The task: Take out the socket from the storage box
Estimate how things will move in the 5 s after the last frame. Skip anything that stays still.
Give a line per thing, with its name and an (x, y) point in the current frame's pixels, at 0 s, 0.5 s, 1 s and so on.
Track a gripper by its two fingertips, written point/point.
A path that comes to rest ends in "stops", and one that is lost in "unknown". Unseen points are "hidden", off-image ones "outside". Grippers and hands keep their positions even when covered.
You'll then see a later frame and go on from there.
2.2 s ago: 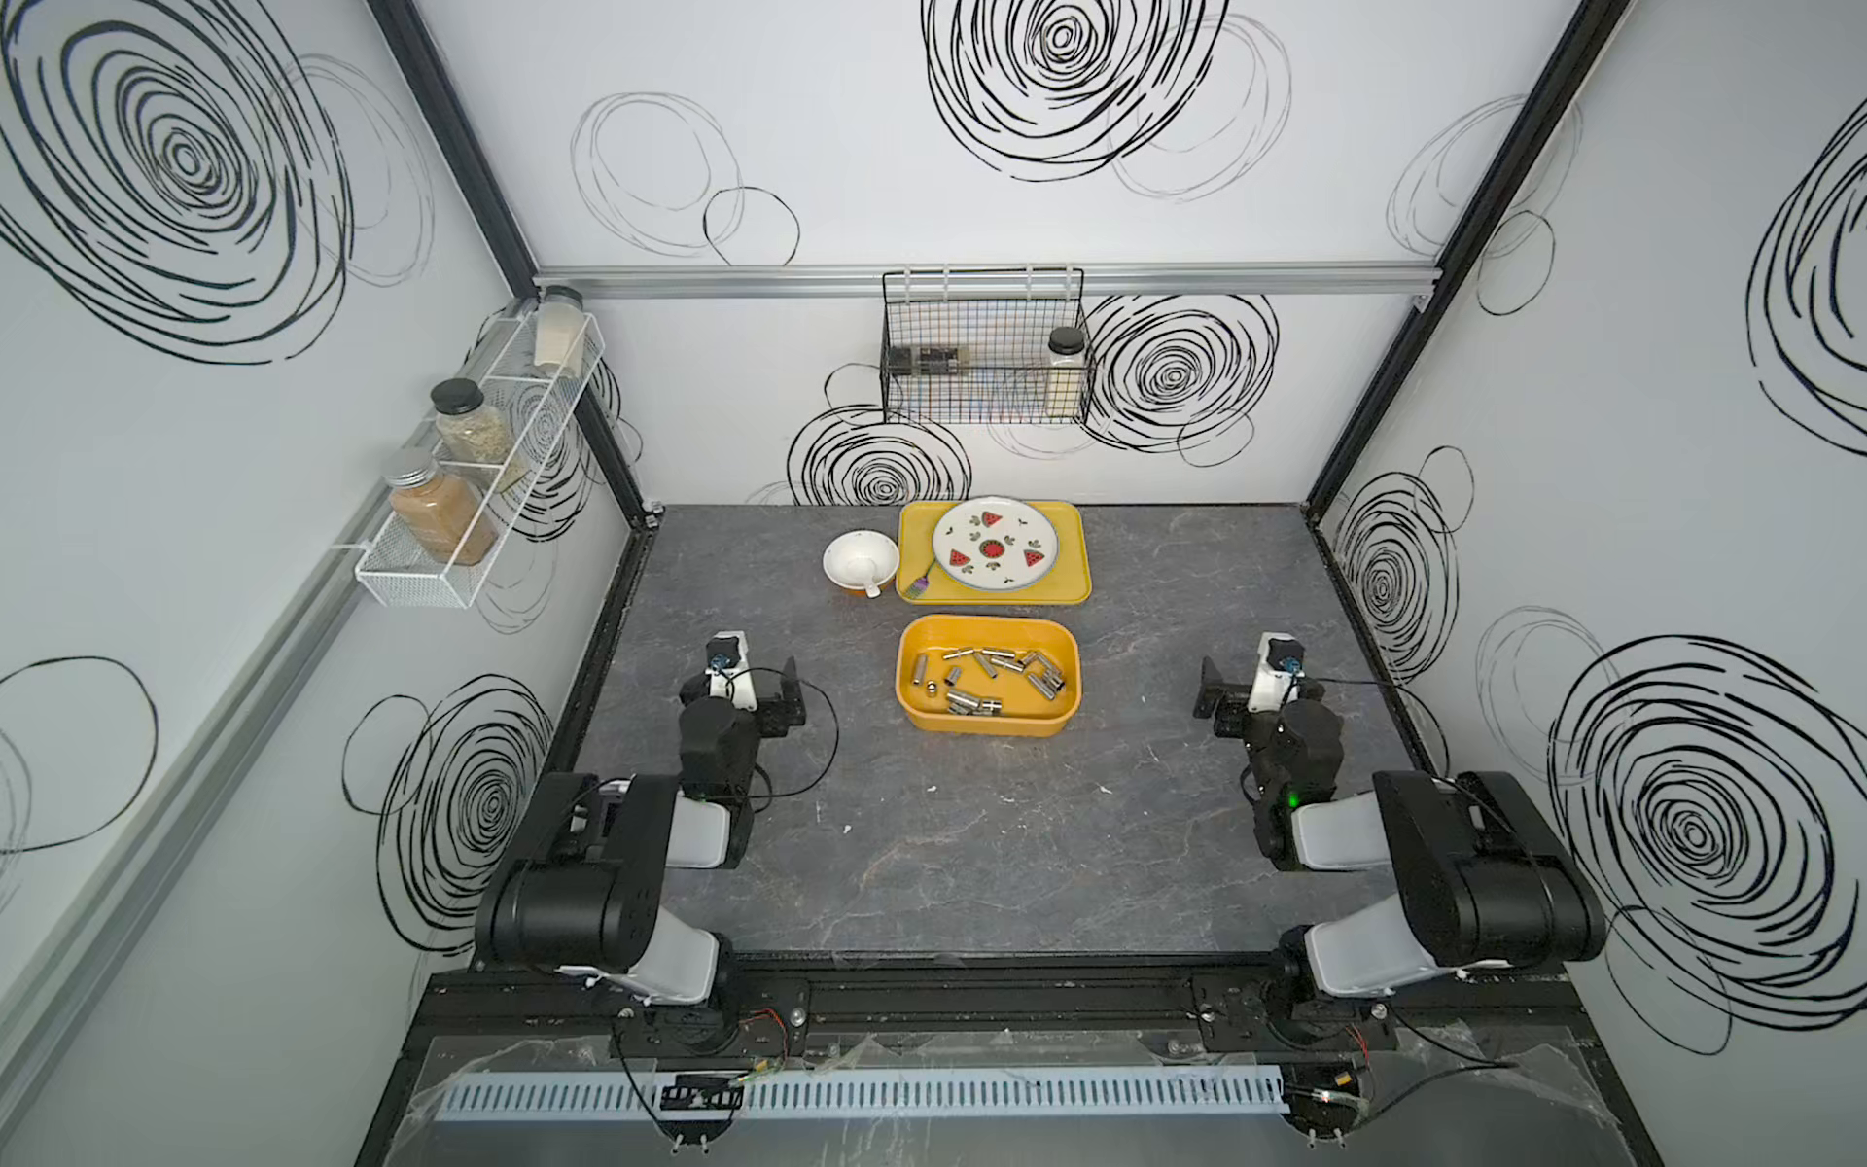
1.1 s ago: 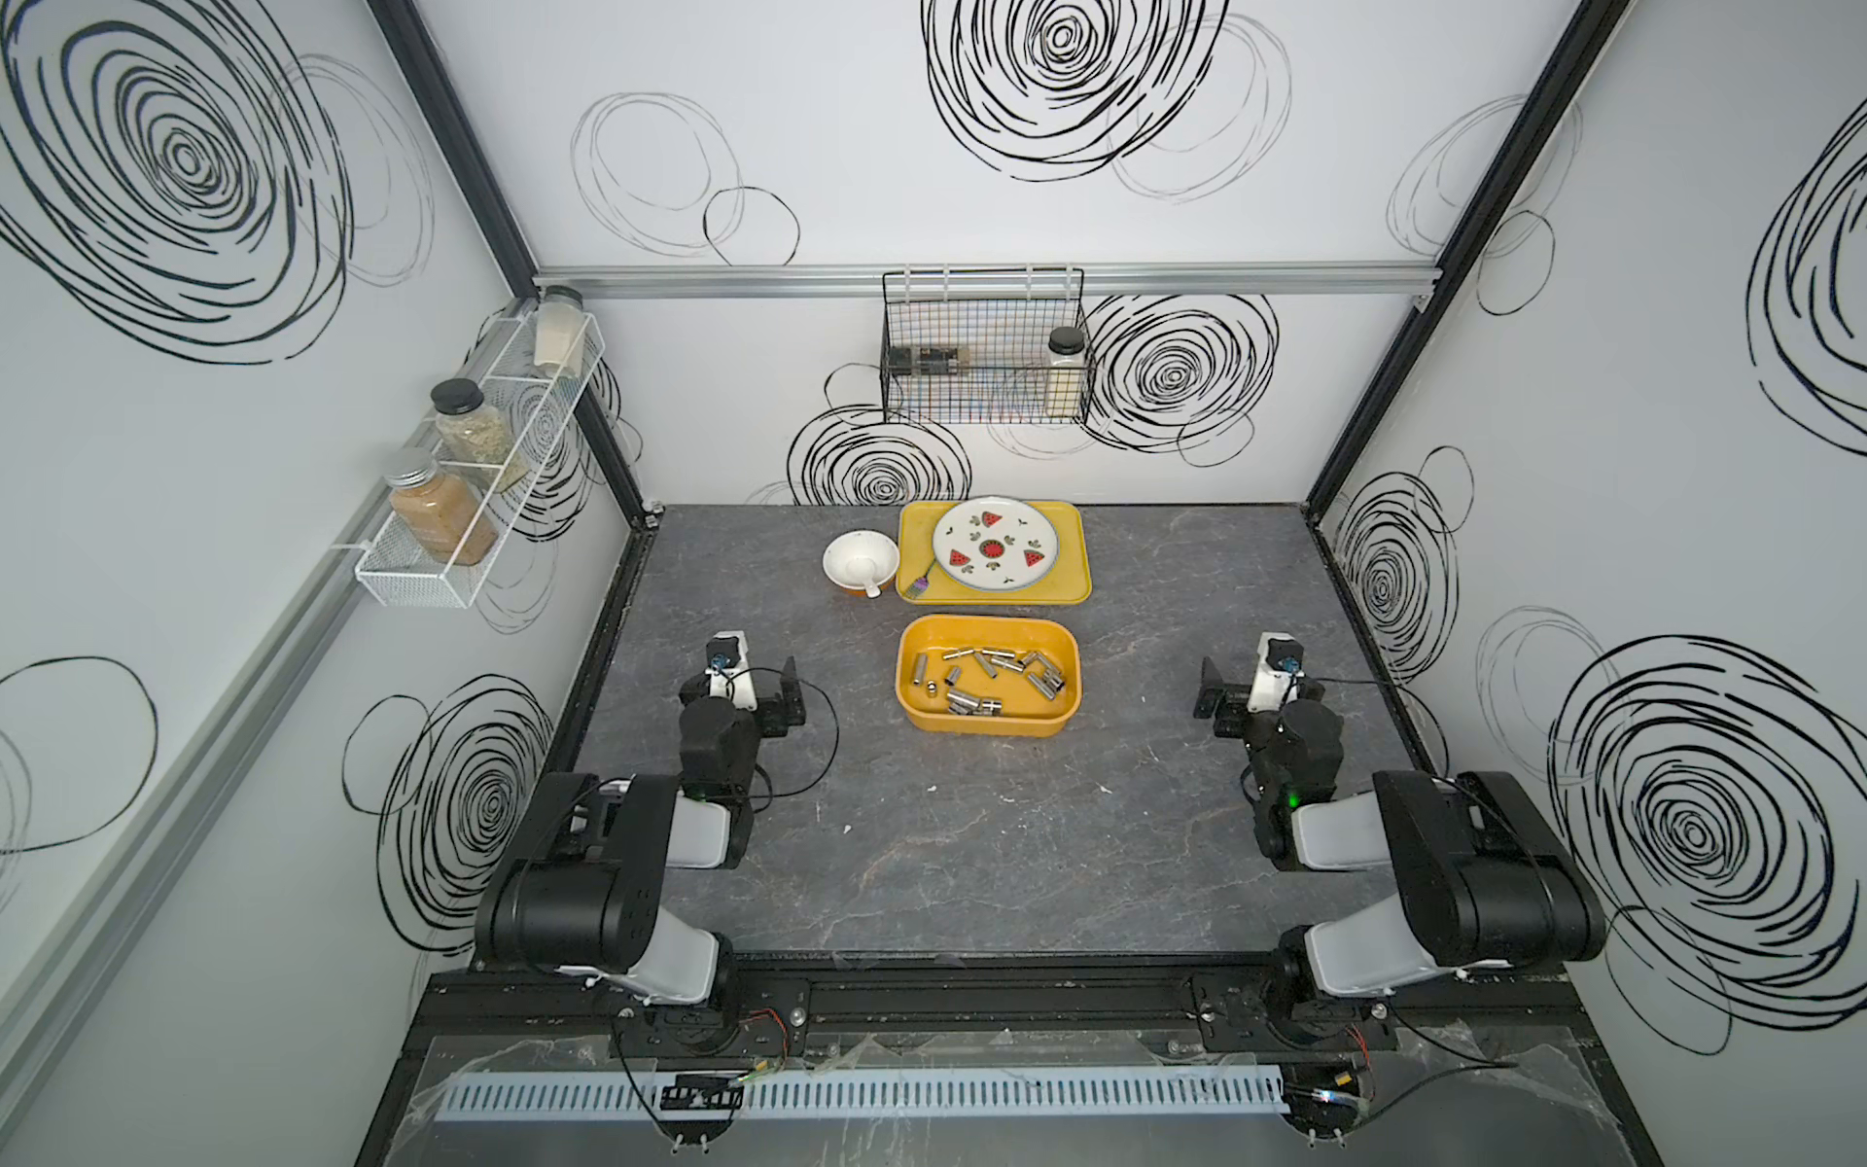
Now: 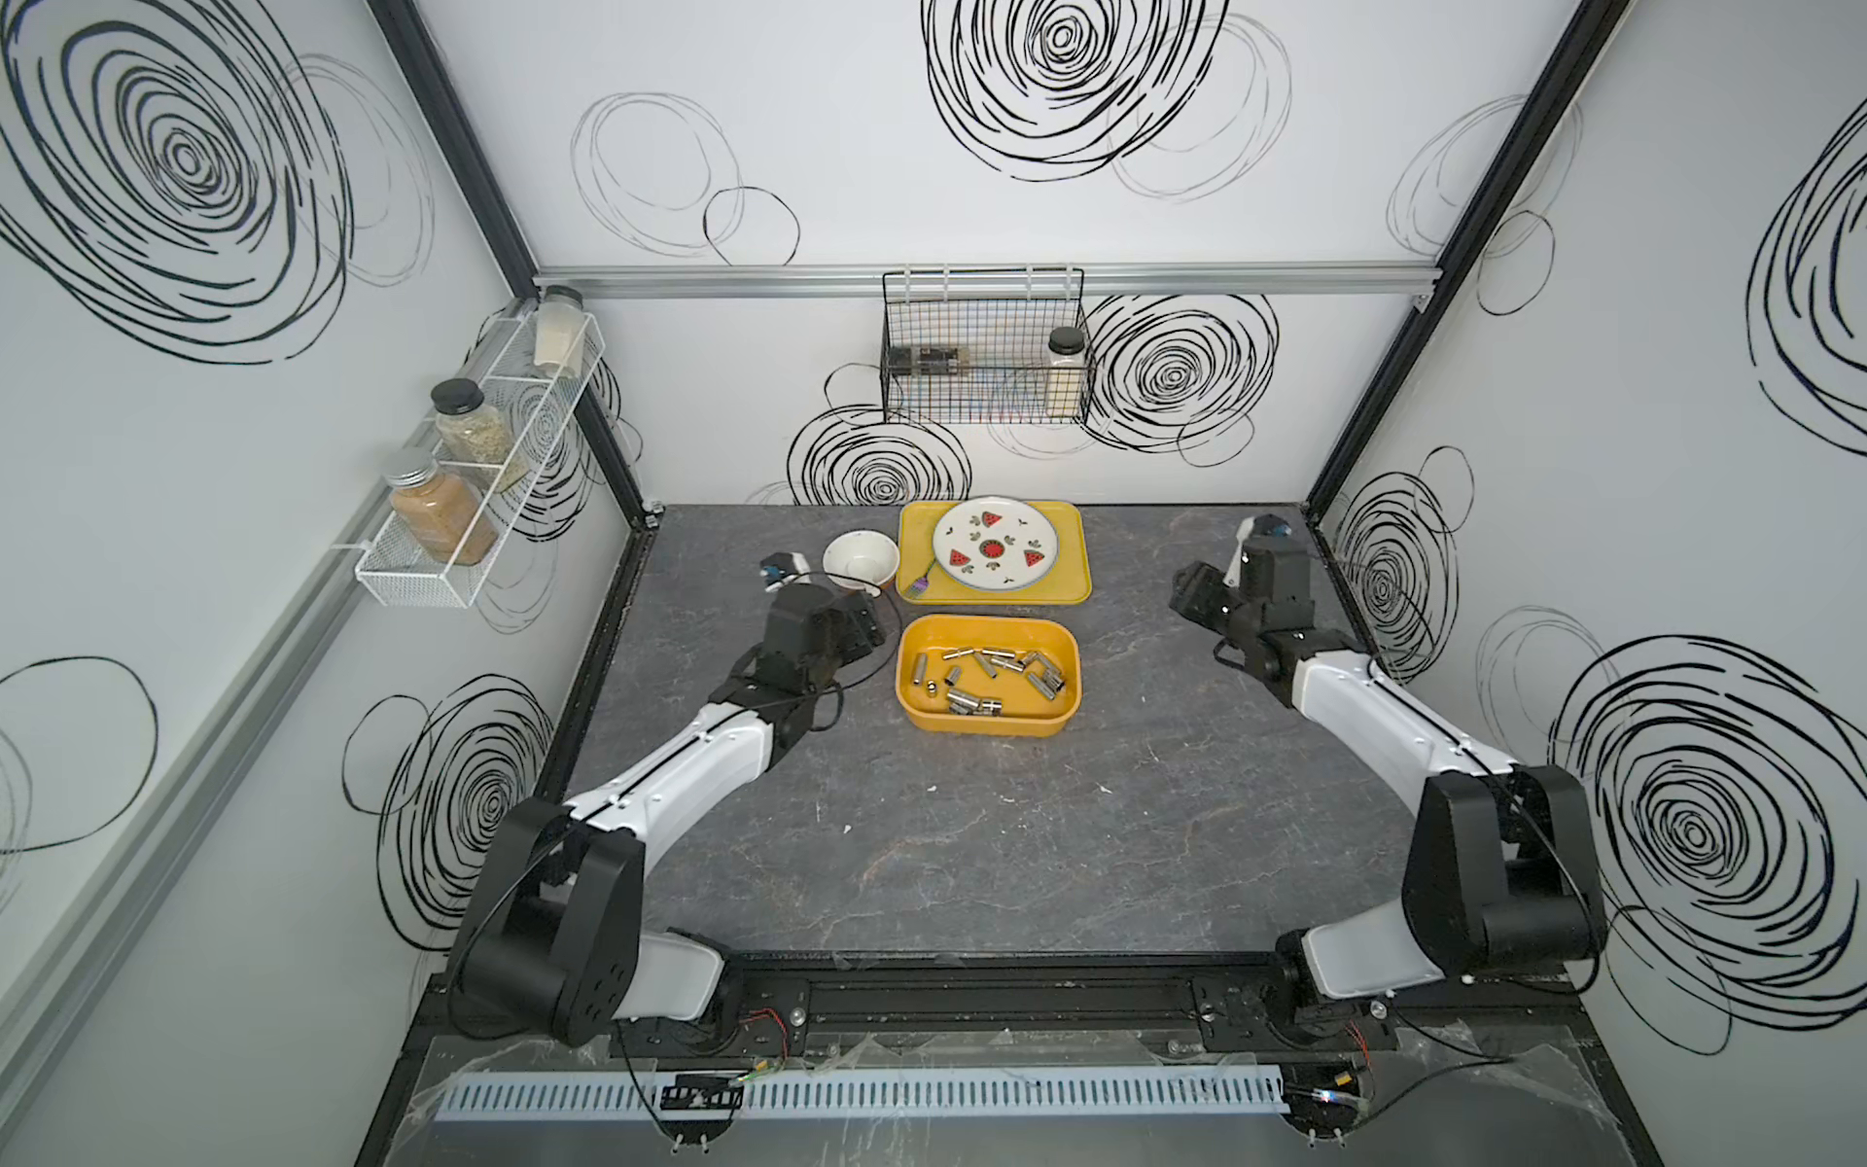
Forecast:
robot's left gripper: (826, 625)/(875, 601) (870, 682)/(916, 672) stops
robot's right gripper: (1172, 576)/(1208, 592) (1027, 590)/(1053, 588) (981, 631)/(997, 625) (997, 663)/(1011, 656) (1002, 664)/(1009, 660) (998, 637)/(1006, 635) (993, 637)/(1002, 637) (1074, 601)/(1084, 602) (1126, 652)/(1136, 653) (1116, 672)/(1126, 673) (1113, 670)/(1129, 672)

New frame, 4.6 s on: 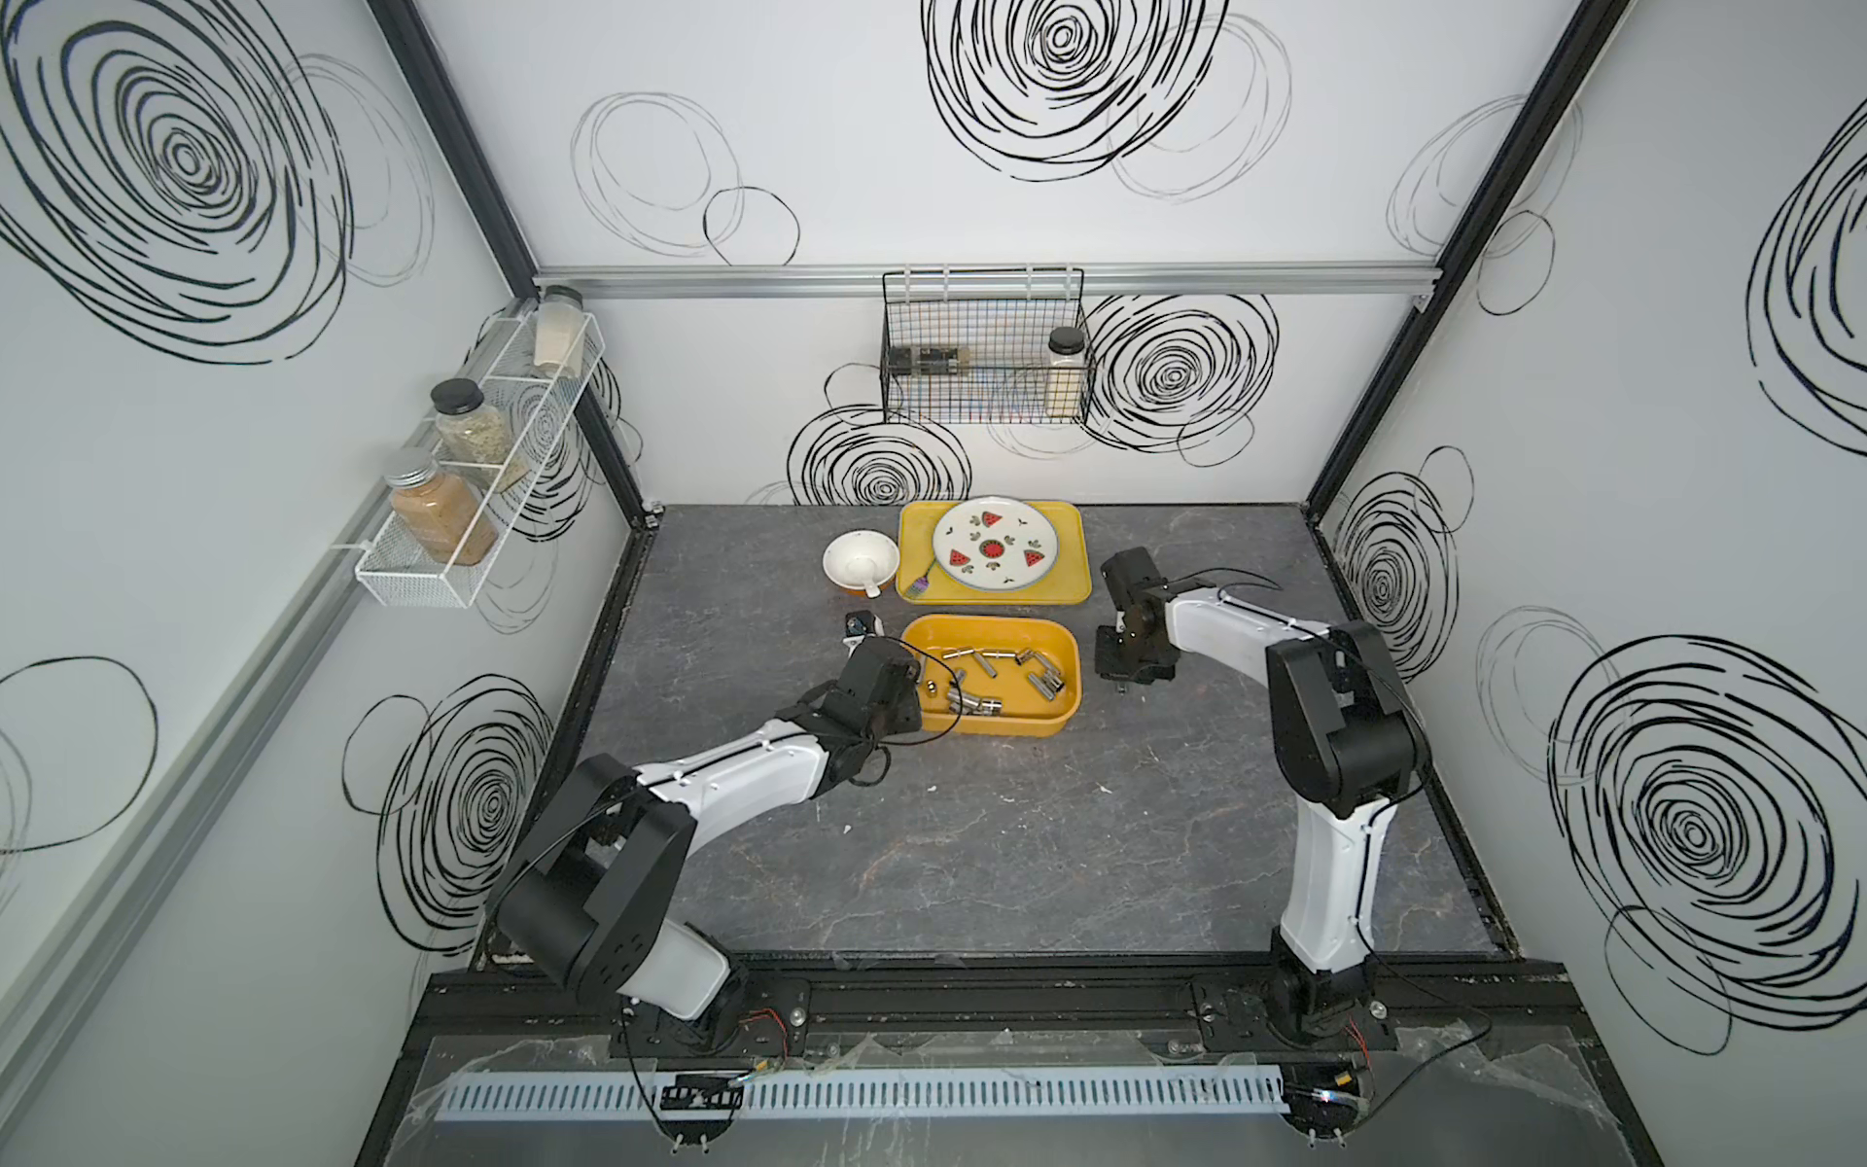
robot's right gripper: (1116, 671)/(1125, 672) (1113, 662)/(1130, 664) (1034, 603)/(1049, 602) (1020, 644)/(1038, 646) (1015, 651)/(1035, 654) (1018, 658)/(1034, 659) (1020, 656)/(1031, 656) (1063, 596)/(1075, 596) (1149, 677)/(1160, 678) stops

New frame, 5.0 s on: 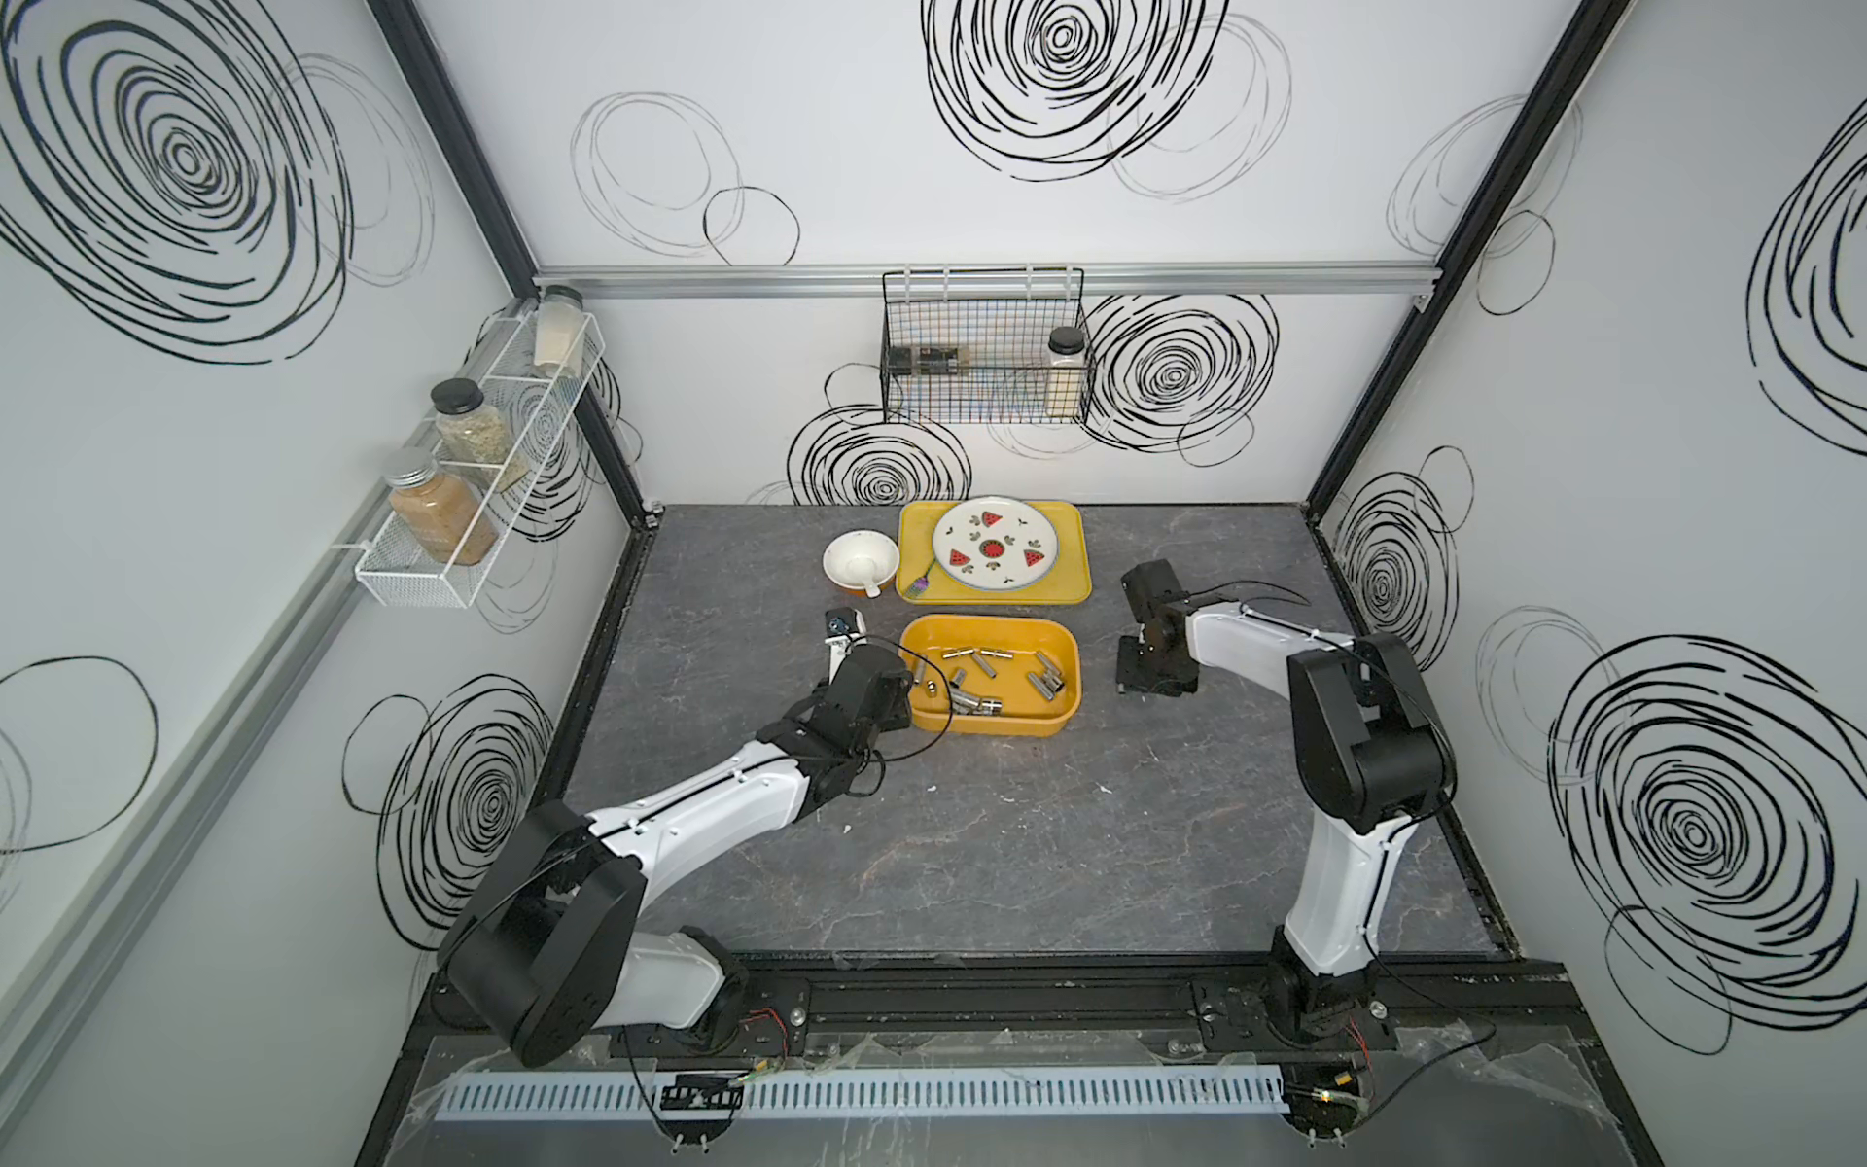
robot's right gripper: (1135, 680)/(1154, 683) (1088, 605)/(1108, 606) (1037, 649)/(1050, 647) (1039, 659)/(1053, 657) (1033, 662)/(1042, 661) (1025, 633)/(1032, 633) (1030, 640)/(1037, 641) (1068, 753)/(1076, 755) (1060, 782)/(1067, 783) stops

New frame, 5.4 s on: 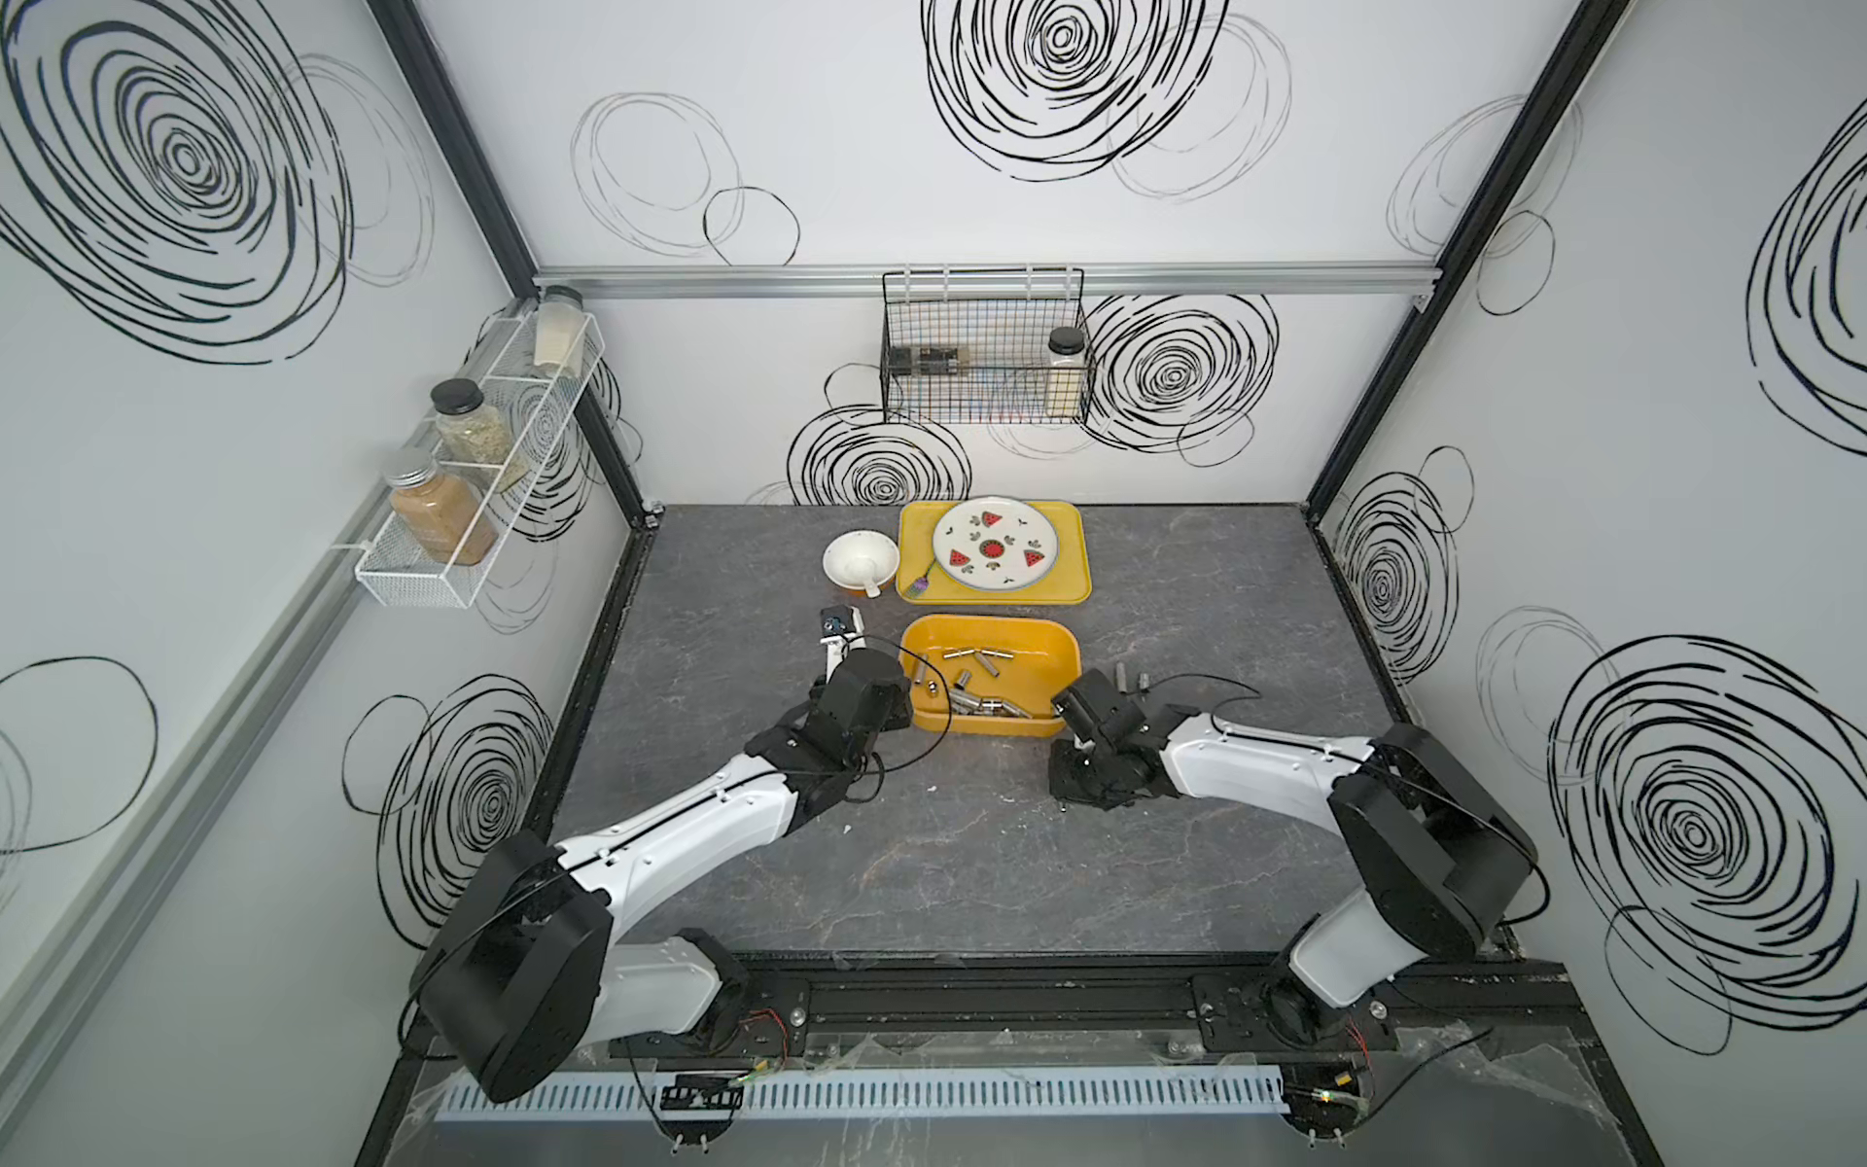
robot's left gripper: (856, 675)/(898, 667) (856, 677)/(898, 670) (896, 655)/(937, 651) (946, 659)/(976, 664) (955, 650)/(987, 660) (951, 642)/(982, 654) (947, 653)/(974, 663) (958, 655)/(972, 659) (981, 668)/(993, 671) (969, 644)/(983, 645) (921, 762)/(937, 763)
robot's right gripper: (1053, 786)/(1067, 788) (1047, 774)/(1069, 777) (1080, 733)/(1102, 734) (1076, 745)/(1095, 745) (1073, 754)/(1091, 753) (1072, 762)/(1090, 760) (1072, 763)/(1090, 761) (1073, 761)/(1091, 759) (1076, 755)/(1095, 753) (1066, 736)/(1085, 734) (1061, 727)/(1080, 725)

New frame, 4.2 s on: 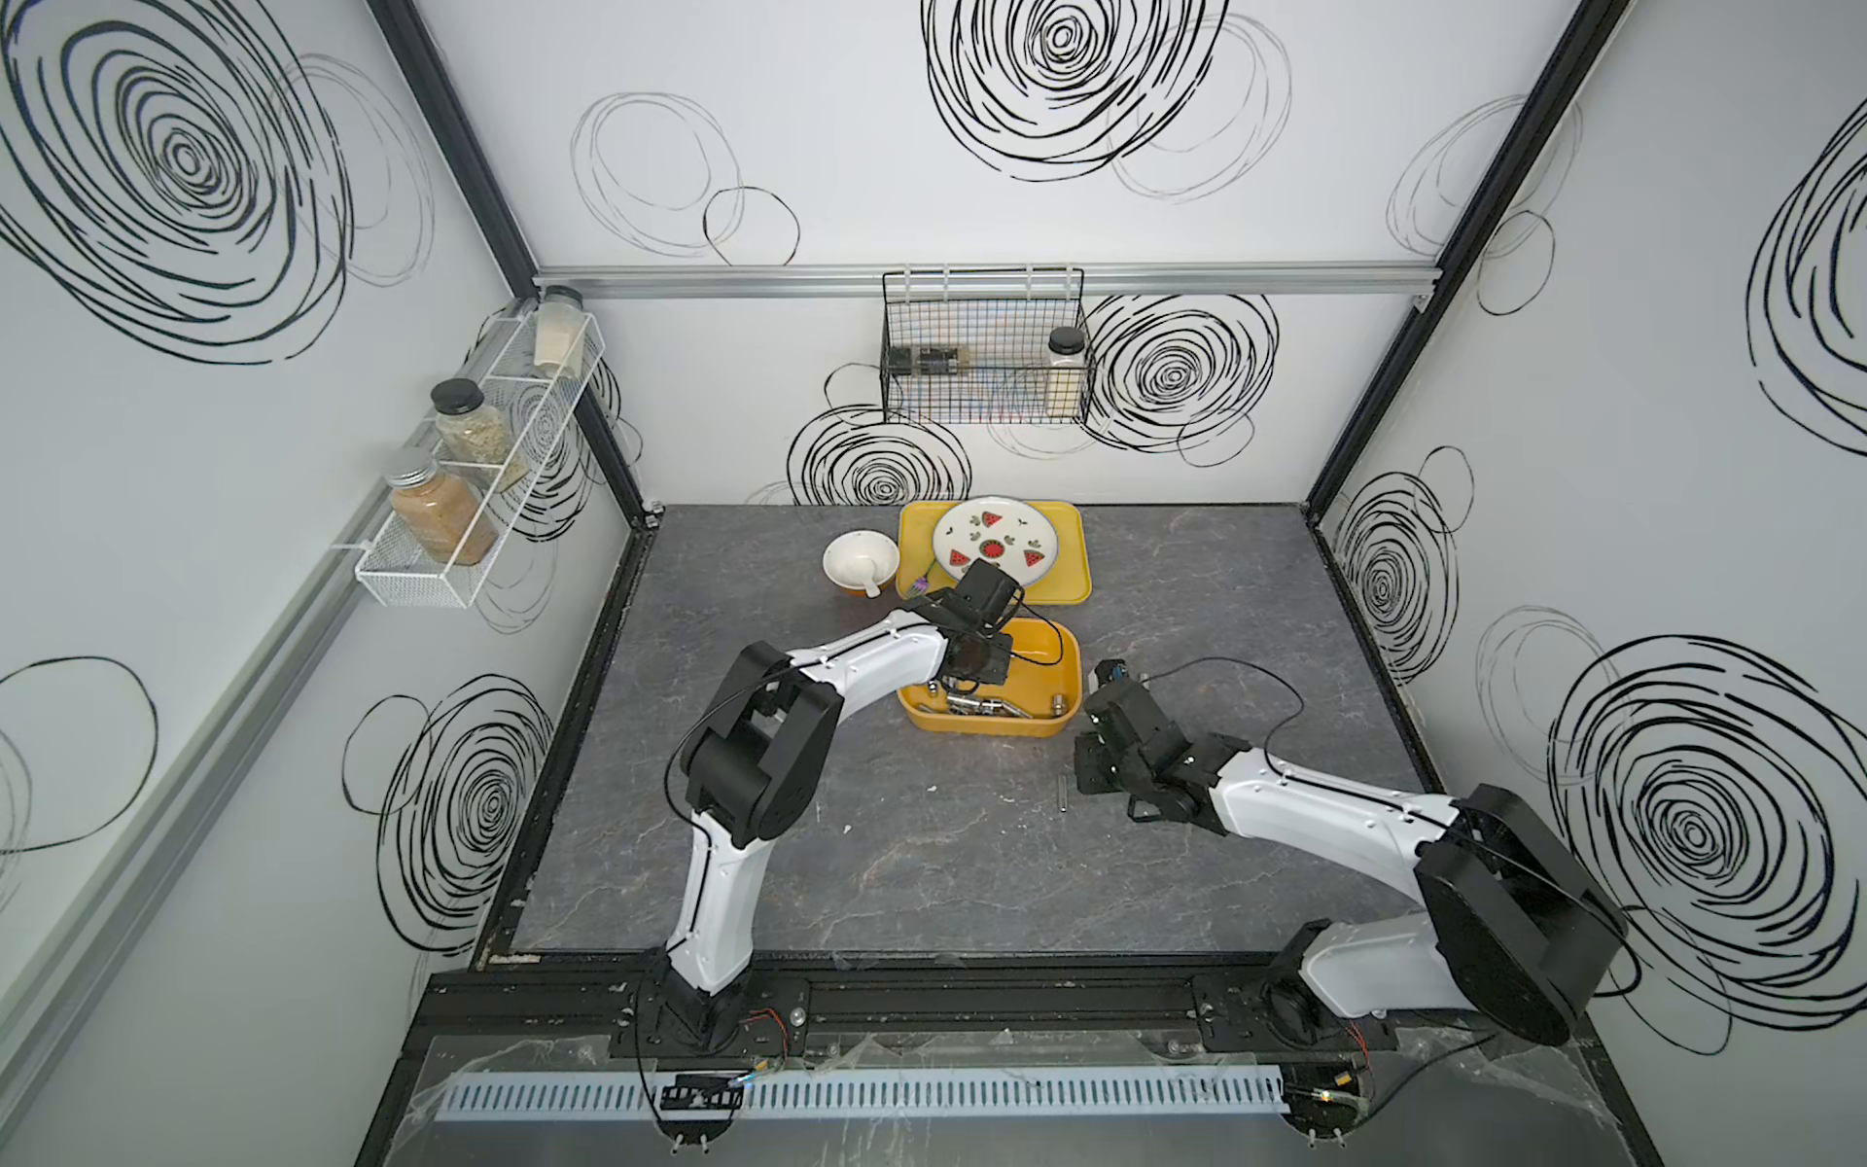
robot's left gripper: (979, 659)/(991, 661) (950, 675)/(966, 675) (912, 773)/(929, 774) (941, 771)/(976, 778) (930, 777)/(963, 784) (935, 764)/(959, 768) (938, 765)/(950, 766) (920, 785)/(938, 786) (903, 784)/(940, 787) (867, 735)/(922, 733) (819, 760)/(874, 754)
robot's right gripper: (1077, 753)/(1095, 752) (1060, 726)/(1079, 724) (1063, 725)/(1081, 722) (1068, 724)/(1087, 722) (1071, 725)/(1090, 722) (1072, 725)/(1091, 722) (1072, 725)/(1091, 723) (1072, 726)/(1090, 724) (1071, 725)/(1090, 723) (1017, 684)/(1035, 680) (964, 654)/(984, 646)

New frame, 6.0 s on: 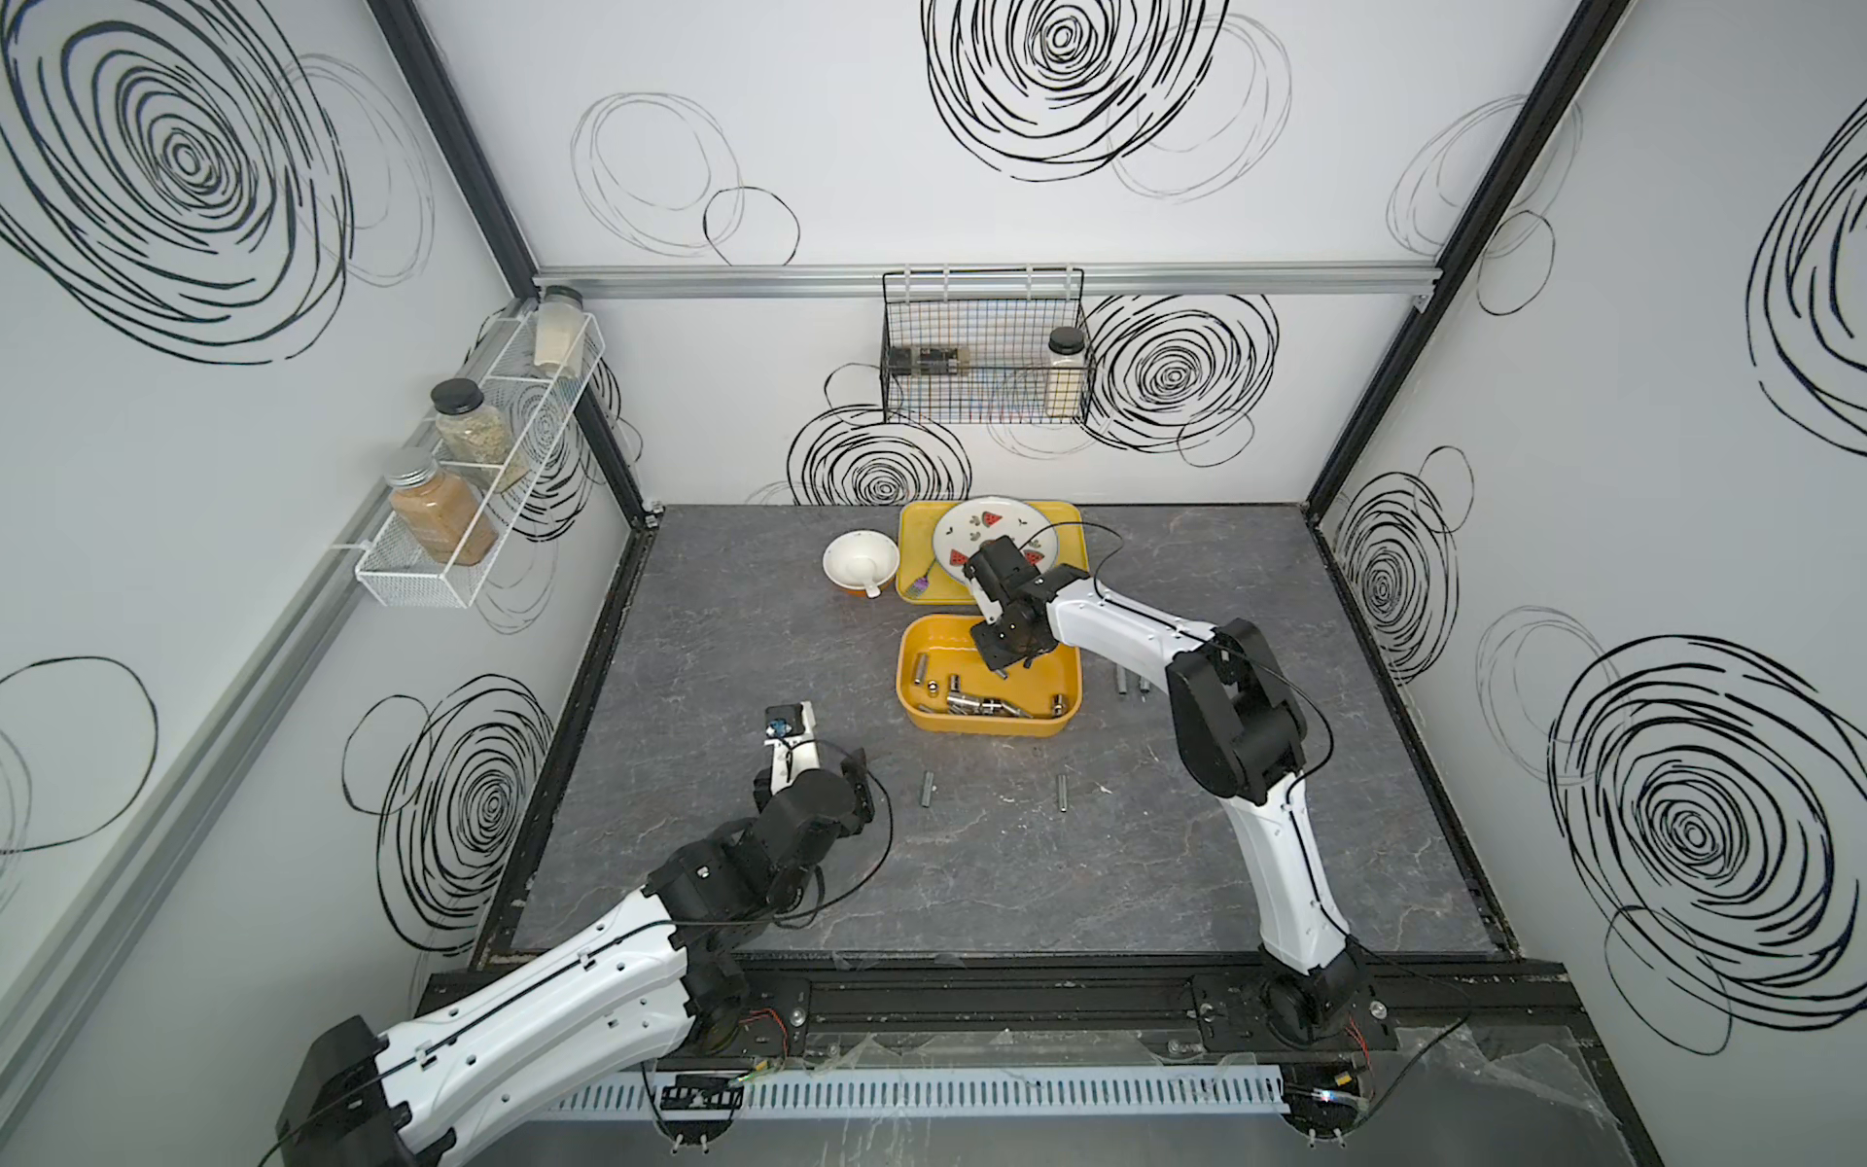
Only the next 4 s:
robot's right gripper: (995, 649)/(1009, 642) (991, 652)/(1005, 644) (986, 657)/(1002, 650) (984, 657)/(991, 655) (976, 622)/(983, 622) (1009, 694)/(1016, 695) (1025, 768)/(1032, 769) (1024, 792)/(1032, 792) (1032, 786)/(1040, 787)

